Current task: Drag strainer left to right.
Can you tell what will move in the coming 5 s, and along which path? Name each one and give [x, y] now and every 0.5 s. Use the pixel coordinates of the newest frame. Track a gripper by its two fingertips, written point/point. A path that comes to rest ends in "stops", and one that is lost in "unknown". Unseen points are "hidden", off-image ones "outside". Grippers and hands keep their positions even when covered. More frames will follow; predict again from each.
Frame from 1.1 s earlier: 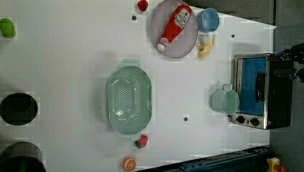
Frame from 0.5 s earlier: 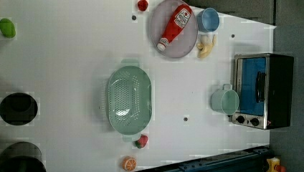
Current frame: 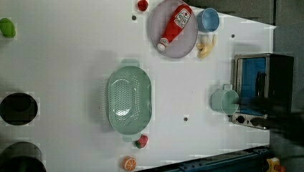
green oval strainer: [128, 100] [128, 100] [128, 100] [128, 100] [128, 100] [133, 100] [142, 98] [162, 95] [180, 96] [190, 95] [196, 95]
black robot gripper: [235, 102]/[250, 122] [158, 110]/[176, 130] [131, 104]/[141, 128] [123, 98]/[129, 121] [130, 92]/[133, 115] [138, 91]/[141, 112] [149, 87]/[151, 108] [170, 84]/[170, 105] [184, 86]/[184, 105] [193, 84]/[194, 103] [200, 85]/[203, 103]

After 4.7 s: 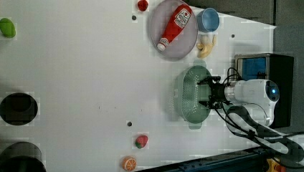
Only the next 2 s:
black robot gripper: [197, 84]/[199, 102] [202, 86]/[206, 105] [218, 85]/[226, 106] [237, 82]/[247, 105] outside

